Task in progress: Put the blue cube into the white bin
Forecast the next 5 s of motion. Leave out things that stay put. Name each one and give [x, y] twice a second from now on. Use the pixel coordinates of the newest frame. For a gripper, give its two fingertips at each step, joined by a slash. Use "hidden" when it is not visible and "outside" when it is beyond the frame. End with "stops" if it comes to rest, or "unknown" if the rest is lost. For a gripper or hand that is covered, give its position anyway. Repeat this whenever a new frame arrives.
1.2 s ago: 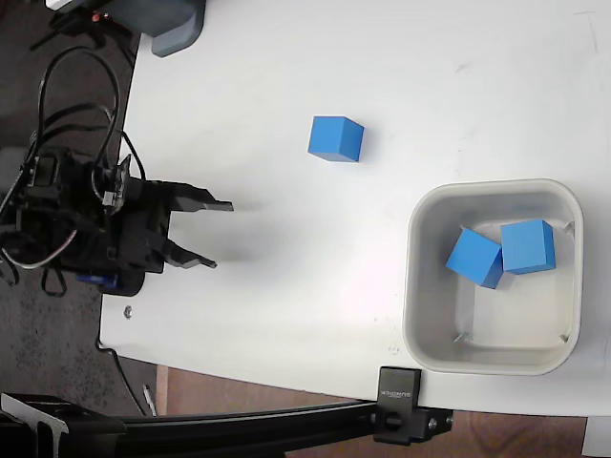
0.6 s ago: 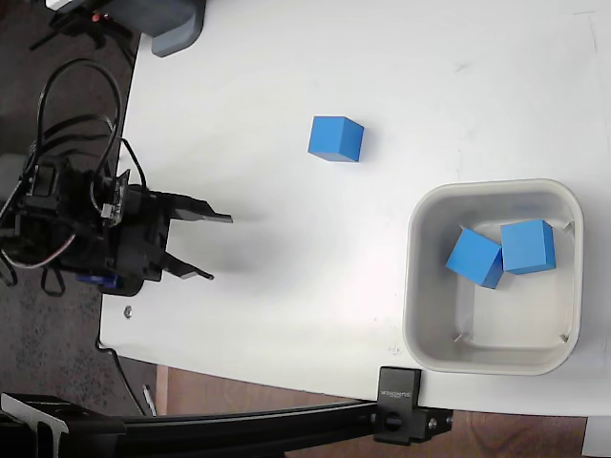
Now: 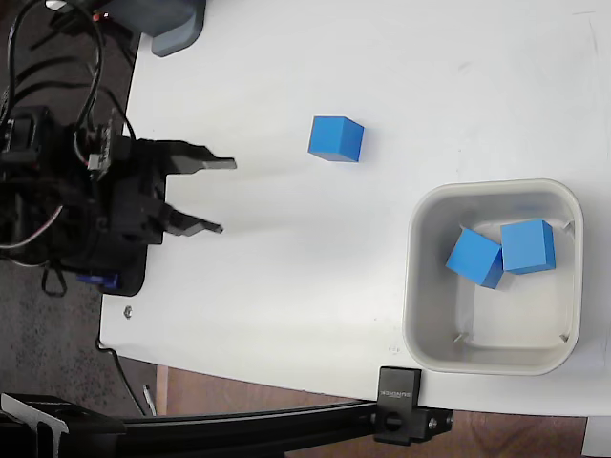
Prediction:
blue cube: [336, 138] [336, 138] [336, 138] [336, 138] [336, 138] [336, 138] [368, 179] [401, 220] [438, 258] [508, 279] [541, 287]
black robot gripper: [236, 163]/[222, 229] [274, 136]/[260, 199] [312, 108]/[297, 169] [330, 98]/[316, 159] [336, 100]/[322, 161] [348, 114]/[334, 175] [382, 152]/[372, 215] [416, 191]/[409, 255] [455, 226]/[450, 293] [470, 240]/[454, 320] [347, 218]/[329, 295]

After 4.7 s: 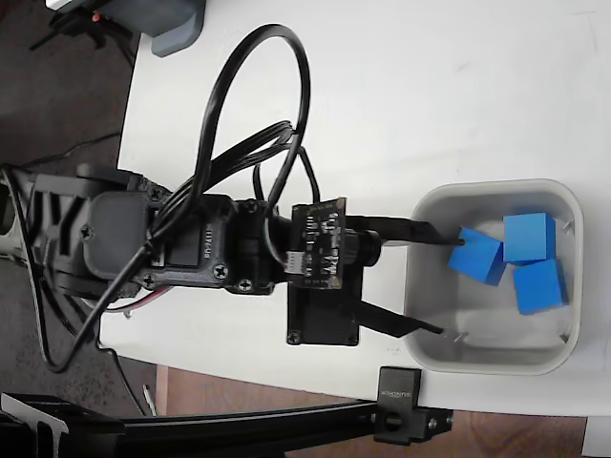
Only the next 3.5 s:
black robot gripper: [464, 242]/[443, 331] [269, 202]/[253, 271] [228, 210]/[210, 270] [233, 217]/[216, 275] stops

